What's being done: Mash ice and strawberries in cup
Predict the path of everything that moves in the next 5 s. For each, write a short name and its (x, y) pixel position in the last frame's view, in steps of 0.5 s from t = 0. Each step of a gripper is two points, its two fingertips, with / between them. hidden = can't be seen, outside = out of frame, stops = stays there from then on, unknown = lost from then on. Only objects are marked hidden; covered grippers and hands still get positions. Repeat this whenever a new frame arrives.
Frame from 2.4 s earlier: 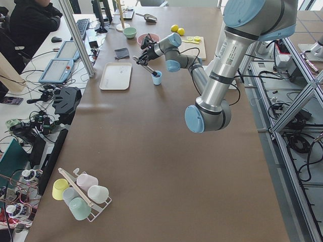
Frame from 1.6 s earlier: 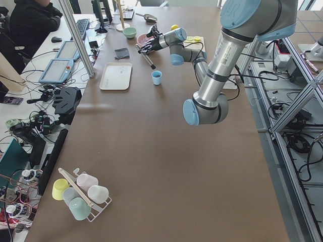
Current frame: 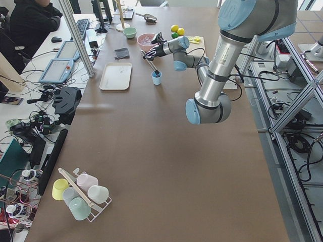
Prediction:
steel muddler with black tip: (150, 63) (150, 62) (149, 60) (147, 61) (148, 63) (149, 65) (151, 66) (152, 66) (143, 72) (133, 79) (129, 97)
robot's left gripper: (143, 58)/(145, 56) (142, 59)/(144, 57) (142, 57)/(144, 55) (139, 56)/(141, 54) (141, 59)/(142, 56) (143, 60)/(144, 58) (143, 62)/(145, 60) (145, 63)/(146, 61) (139, 59)/(140, 56) (128, 62)/(130, 59) (111, 95)/(113, 92)

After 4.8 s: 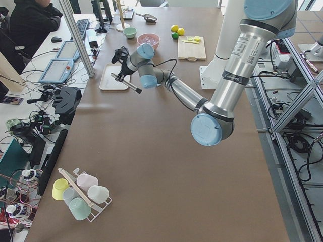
steel muddler with black tip: (126, 83) (134, 127) (138, 147) (140, 150) (142, 152) stops
robot's left gripper: (116, 82)/(117, 79) (117, 129)/(118, 125) (131, 153)/(132, 149) (128, 154)/(130, 150) (131, 153)/(133, 147) (115, 147)/(118, 133) (102, 141)/(106, 124) (112, 139)/(116, 122) (126, 159)/(130, 140) (118, 159)/(122, 142) (115, 162)/(121, 145)

